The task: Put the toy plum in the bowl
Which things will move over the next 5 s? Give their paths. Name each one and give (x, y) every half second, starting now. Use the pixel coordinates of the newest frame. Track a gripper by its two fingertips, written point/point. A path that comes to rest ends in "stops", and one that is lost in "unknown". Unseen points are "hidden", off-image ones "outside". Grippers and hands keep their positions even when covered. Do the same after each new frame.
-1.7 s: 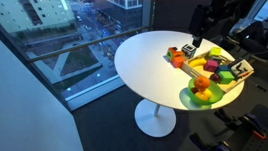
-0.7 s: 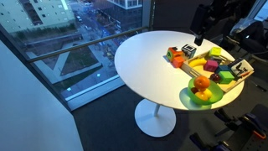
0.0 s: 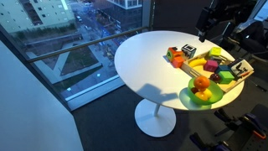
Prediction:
gripper: (227, 36)/(203, 41) (223, 43)/(203, 47) (213, 49)/(198, 54) (210, 50)/(196, 56) (210, 50)/(197, 56) (217, 50)/(203, 55) (221, 55)/(210, 60) (223, 63)/(215, 68) (223, 65)/(217, 71) (220, 66)/(214, 73) (219, 67)/(213, 74)

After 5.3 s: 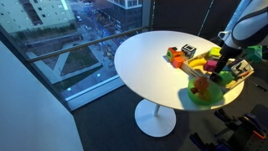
gripper: (217, 68)/(213, 76) (214, 70)/(212, 78) (215, 72)/(214, 81) (213, 75)/(213, 83) (212, 77)/(211, 82) (211, 78)/(211, 78) (211, 75)/(211, 80) (213, 72)/(212, 80) (215, 72)/(214, 80) (216, 73)/(215, 81) (220, 74)/(219, 82)

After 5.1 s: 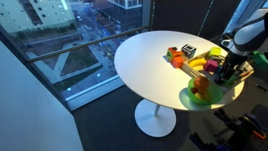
dark purple toy plum: (219, 80) (219, 80) (219, 80) (219, 80) (219, 80) (219, 79) (219, 79) (219, 77) (218, 73) (219, 72) (220, 71)
gripper: (220, 74)/(220, 83) (222, 75)/(222, 84) (222, 75)/(222, 84) (222, 75)/(221, 83) (220, 75)/(220, 83) (219, 75)/(219, 83) (218, 77)/(217, 82) (218, 75)/(216, 80) (218, 71)/(215, 76) (218, 68)/(215, 72) (221, 68)/(219, 72)

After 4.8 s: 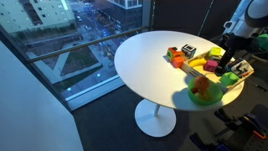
dark purple toy plum: (219, 71) (221, 72) (222, 73) (219, 78) (216, 84) (213, 88) (212, 92) (214, 95) stops
gripper: (220, 68)/(217, 72) (222, 68)/(220, 72) (222, 71)/(220, 76) (219, 76)/(217, 82) (218, 85)/(216, 91) (211, 85)/(208, 91) (210, 88)/(207, 94) (216, 87)/(211, 97) (224, 82)/(218, 91) (228, 71)/(220, 80) (236, 65)/(228, 72)

